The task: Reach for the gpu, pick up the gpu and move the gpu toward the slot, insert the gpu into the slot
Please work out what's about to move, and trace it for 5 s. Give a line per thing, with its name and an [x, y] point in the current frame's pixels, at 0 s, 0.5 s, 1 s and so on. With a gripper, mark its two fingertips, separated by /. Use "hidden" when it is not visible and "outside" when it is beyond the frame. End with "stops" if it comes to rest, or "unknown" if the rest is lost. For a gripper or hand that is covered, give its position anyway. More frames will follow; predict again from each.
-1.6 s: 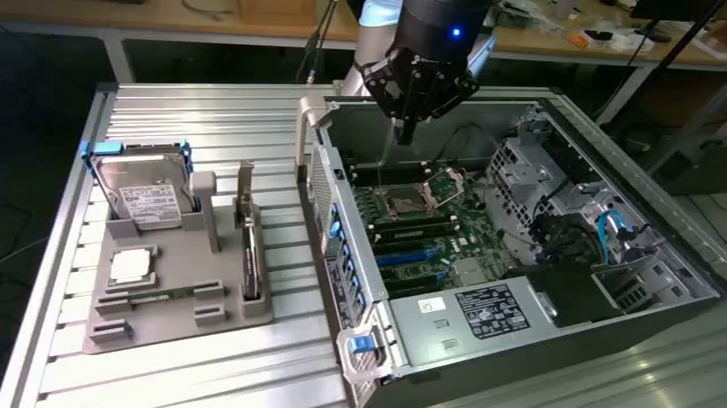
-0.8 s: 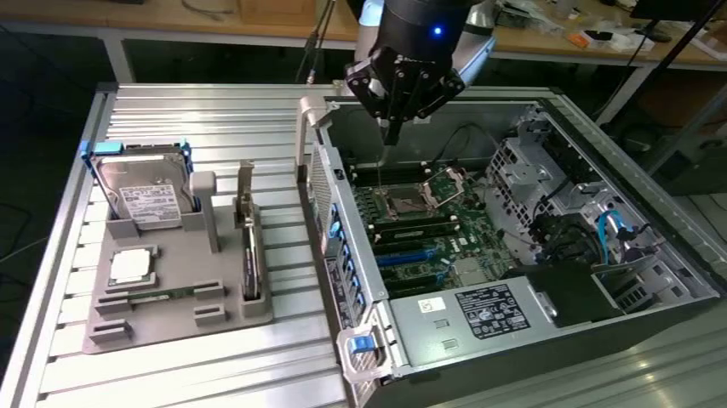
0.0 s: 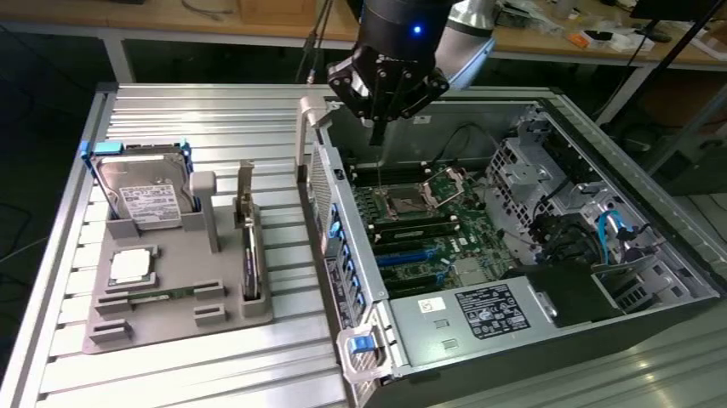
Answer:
gripper: [371, 140]/[371, 140] [355, 140]/[355, 140] [341, 140]/[341, 140] [326, 141]/[326, 141] [312, 141]/[311, 141] [296, 141]/[295, 141] [279, 141]/[278, 141] [259, 141]/[258, 141] [243, 142]/[243, 142] stops

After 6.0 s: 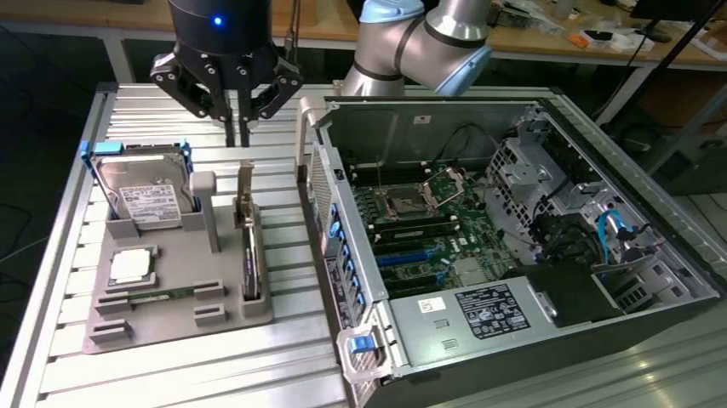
gripper: [246, 142]/[233, 142] [254, 141]/[226, 142] [264, 145]/[215, 145] [265, 151]/[216, 152] [265, 158]/[217, 159] [266, 164]/[218, 166] [266, 170]/[219, 171] [266, 176]/[220, 177] [266, 181]/[221, 183] [266, 187]/[221, 188] [266, 190]/[222, 191]

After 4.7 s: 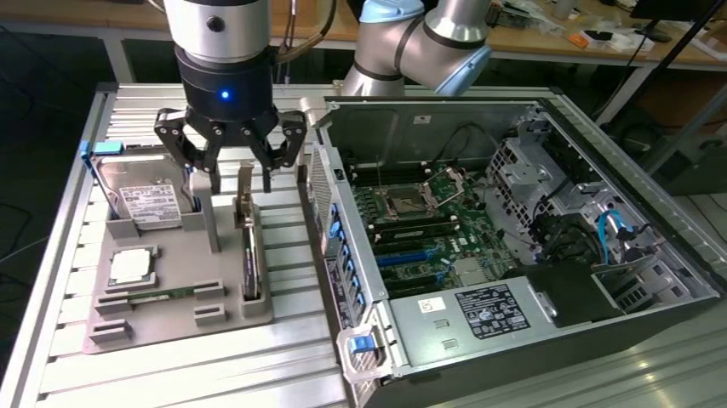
gripper: [266, 188]/[222, 190] [267, 191]/[222, 193] [267, 197]/[222, 198] [267, 203]/[223, 205] [267, 208]/[224, 210] [267, 214]/[224, 216] [267, 219]/[225, 222] [267, 225]/[225, 227] [266, 230]/[225, 232] [267, 234]/[227, 237] [270, 237]/[230, 240]

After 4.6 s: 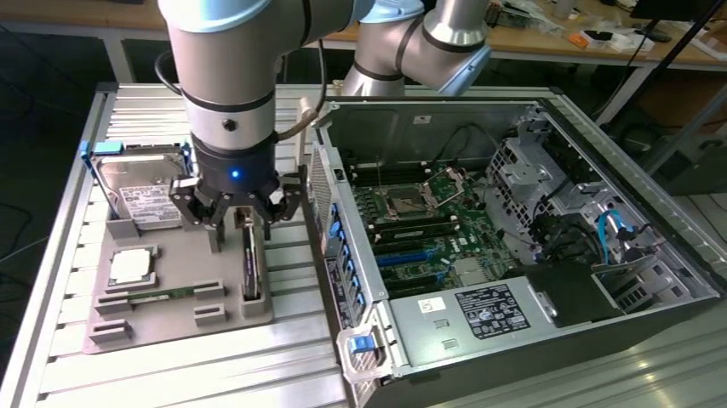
gripper: [268, 235]/[228, 238] [270, 238]/[230, 241] [269, 242]/[230, 245] [268, 244]/[229, 247] [268, 244]/[229, 247] [268, 244]/[229, 247] [262, 246]/[236, 247] [256, 246]/[242, 247] stops

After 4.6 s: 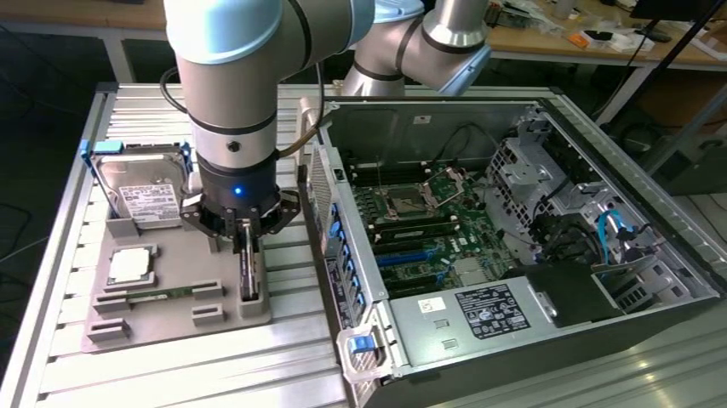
graphics card: [247, 247] [246, 246] [245, 245] [245, 241] [244, 236] [244, 232] [243, 228] [242, 222] [242, 217] [241, 211] [241, 205]
gripper: [256, 246]/[242, 247] [256, 246]/[242, 247] [255, 241]/[241, 242] [255, 236]/[240, 237] [254, 231]/[240, 232] [254, 228]/[239, 229] [253, 222]/[239, 223] [253, 217]/[238, 217] [252, 211]/[237, 211] [252, 205]/[236, 206] [251, 200]/[235, 201]

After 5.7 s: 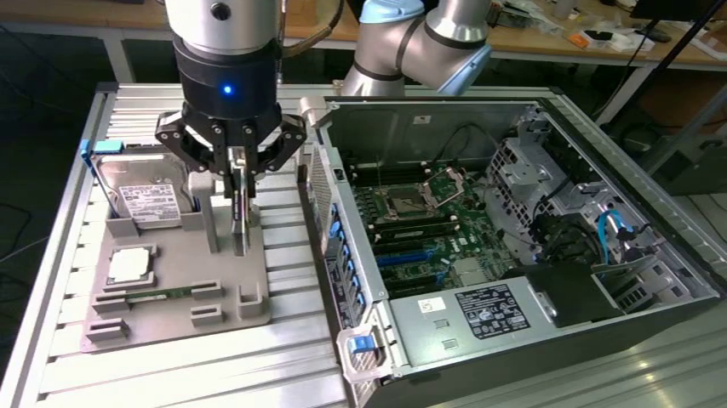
graphics card: [240, 196] [239, 188] [238, 179] [237, 171] [236, 162] [235, 154] [235, 145] [236, 138] [245, 135] [254, 132] [262, 129]
gripper: [251, 190]/[234, 191] [250, 182]/[233, 183] [249, 172]/[232, 173] [248, 163]/[230, 163] [247, 155]/[229, 155] [247, 146]/[228, 146] [246, 138]/[227, 138] [245, 130]/[226, 130] [247, 126]/[228, 126] [261, 126]/[241, 125] [273, 125]/[254, 125]

